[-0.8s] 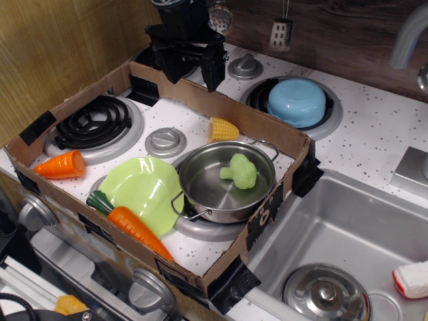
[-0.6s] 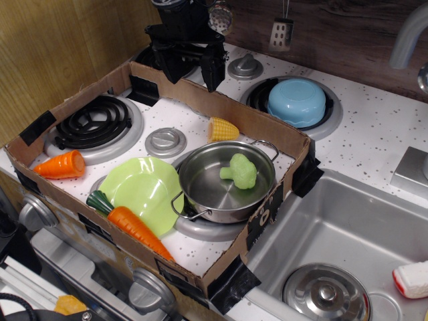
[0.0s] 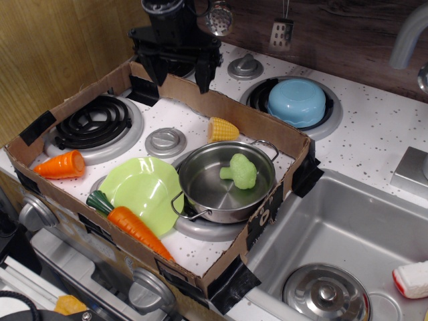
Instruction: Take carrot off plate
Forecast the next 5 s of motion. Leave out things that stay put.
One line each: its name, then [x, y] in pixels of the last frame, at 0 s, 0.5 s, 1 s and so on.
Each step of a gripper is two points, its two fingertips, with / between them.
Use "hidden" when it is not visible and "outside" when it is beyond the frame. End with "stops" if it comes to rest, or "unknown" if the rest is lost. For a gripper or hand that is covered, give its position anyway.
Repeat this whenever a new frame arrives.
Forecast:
whole orange carrot with green stem: [131, 226] [131, 226] [131, 226] [131, 226] [131, 226] [143, 223] [145, 216] [141, 198] [143, 160] [154, 116] [163, 86]
black robot gripper: [159, 84]/[203, 92] [135, 119]/[186, 107] [134, 157]/[175, 129] [129, 192]/[161, 156] [114, 209]/[149, 174] [119, 225]/[152, 187] [121, 227]/[153, 188] [116, 207]/[143, 179] [120, 167]/[144, 146] [132, 121]/[156, 102] [141, 91]/[163, 74]

